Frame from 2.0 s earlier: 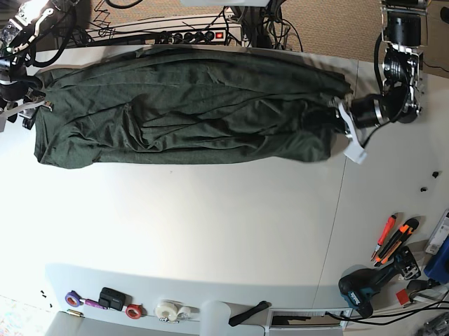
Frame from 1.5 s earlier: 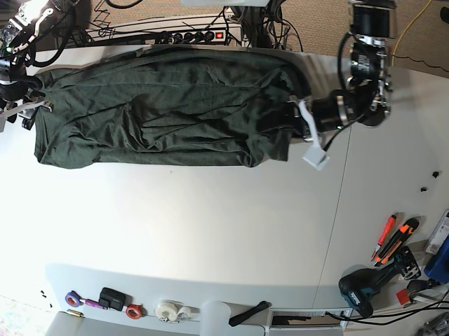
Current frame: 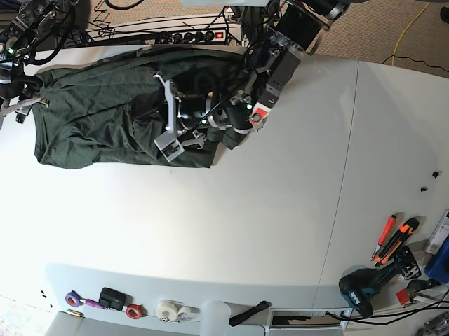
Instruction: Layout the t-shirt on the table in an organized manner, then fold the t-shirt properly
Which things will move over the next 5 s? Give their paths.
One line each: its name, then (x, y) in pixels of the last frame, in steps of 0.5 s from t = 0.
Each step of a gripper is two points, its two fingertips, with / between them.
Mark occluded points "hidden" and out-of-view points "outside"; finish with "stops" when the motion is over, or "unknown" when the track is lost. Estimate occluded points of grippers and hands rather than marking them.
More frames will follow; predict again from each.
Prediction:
robot's left gripper: (141, 124)/(139, 122) (135, 132)/(133, 130) (133, 138)/(119, 119) (183, 132)/(182, 131) (213, 147)/(201, 129) (176, 110)/(176, 109) (155, 78)/(155, 77) (143, 101)/(143, 100) (214, 157)/(201, 143) (259, 151)/(245, 141) (249, 148)/(235, 139)

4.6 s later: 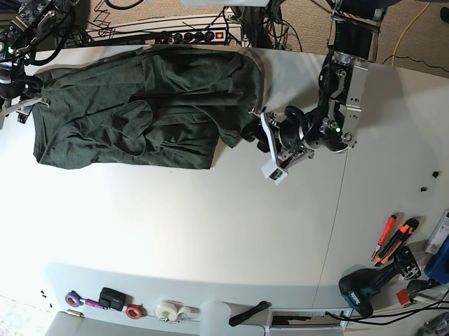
dark green t-shirt: (142, 108) (142, 108) (142, 108) (136, 109) (133, 110) stops
robot's left gripper: (260, 149)/(245, 139) (244, 144)/(231, 135) (238, 140)/(238, 139) (202, 132)/(202, 132) (142, 106)/(141, 105) (125, 81)/(125, 80) (134, 138)/(128, 121) (201, 143)/(201, 143) (203, 135)/(203, 135) (183, 134)/(183, 134) (192, 128)/(192, 128)
robot's right gripper: (29, 115)/(14, 109) (29, 115)/(14, 109) (29, 115)/(14, 109) (29, 115)/(14, 109) (29, 115)/(14, 109) (29, 115)/(14, 109) (44, 122)/(30, 119) (154, 124)/(154, 124) (194, 121)/(194, 121) (176, 120)/(176, 120) (135, 114)/(135, 114)

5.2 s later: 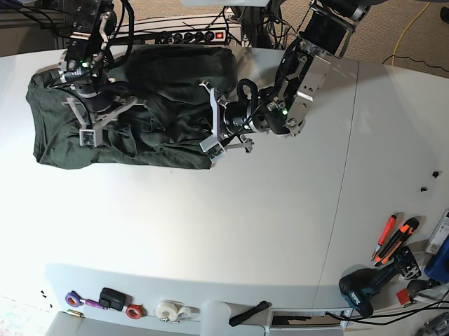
dark green t-shirt: (131, 110) (131, 110) (121, 111) (114, 109) (117, 109) (118, 109) (118, 110) (122, 113) stops
robot's left gripper: (193, 128)/(192, 128) (195, 130)/(195, 129) (196, 130)/(196, 130) (172, 152)/(171, 151) (175, 150)/(174, 150) (187, 160)/(186, 159) (188, 161)/(188, 161) (188, 162)/(188, 162) (175, 190)/(161, 174) stops
robot's right gripper: (124, 121)/(124, 121) (172, 117)/(172, 117) (144, 113)/(144, 113) (141, 111)/(141, 111) (148, 106)/(148, 106) (133, 105)/(133, 105) (93, 96)/(92, 96) (102, 120)/(101, 120) (85, 131)/(70, 130) outside (6, 131)/(3, 122)

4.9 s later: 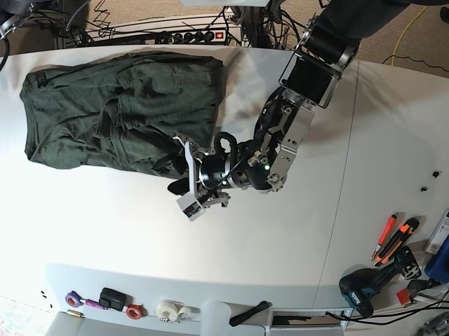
dark green t-shirt: (125, 114) (125, 114) (127, 114) (128, 114) (138, 113) (154, 112) (161, 112) stops
robot's left gripper: (172, 191)/(158, 173) (173, 189)/(159, 172) (173, 189)/(159, 172) (173, 189)/(159, 172) (237, 208)/(227, 201) (260, 151)/(252, 145) (259, 145)/(251, 139) stops
robot's right gripper: outside (35, 126)/(28, 119) (62, 135)/(56, 128) (60, 125)/(59, 124) (59, 143)/(58, 143) (121, 130)/(121, 130) (143, 140)/(142, 140) (179, 141)/(177, 142) (216, 131)/(198, 142) (115, 135)/(96, 138) (111, 117)/(95, 119)

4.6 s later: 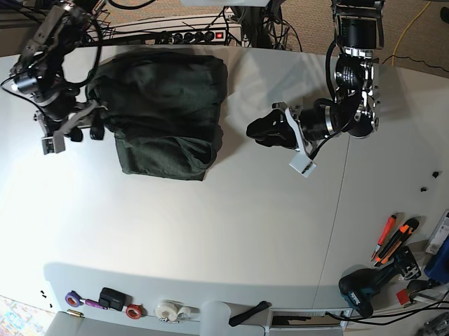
robot's right gripper: (106, 131)/(88, 134) (108, 120)/(99, 121) (114, 114)/(106, 116) (120, 116)/(107, 119) (118, 115)/(104, 118) (112, 118)/(112, 118) (104, 117)/(96, 121) (117, 123)/(106, 131) (113, 119)/(112, 120) (133, 119)/(133, 119) (176, 97)/(176, 98)

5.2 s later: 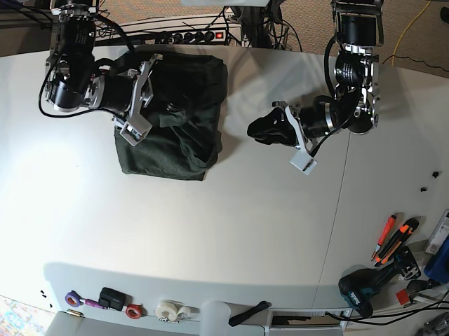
dark green t-shirt: (169, 113) (170, 113) (170, 112) (170, 112) (170, 112) (170, 112) (170, 111) (168, 115) (162, 117) (156, 115) (152, 115)
robot's left gripper: (259, 141)/(252, 136) (259, 141)/(252, 136) (259, 142)/(251, 136) (257, 179)/(251, 175) (142, 100)/(142, 100) (156, 98)/(155, 97) (149, 90)/(149, 89) (178, 100)/(177, 99) (189, 100)/(188, 100) (181, 123)/(181, 122) (198, 130)/(197, 129)
robot's right gripper: (184, 97)/(183, 98) (206, 73)/(206, 74) (212, 61)/(208, 68) (177, 130)/(168, 141) (120, 159)/(120, 159) (169, 151)/(169, 151) (166, 140)/(166, 140) (155, 149)/(154, 149) (133, 154)/(132, 154) (124, 148)/(123, 148) (122, 146)/(121, 146)

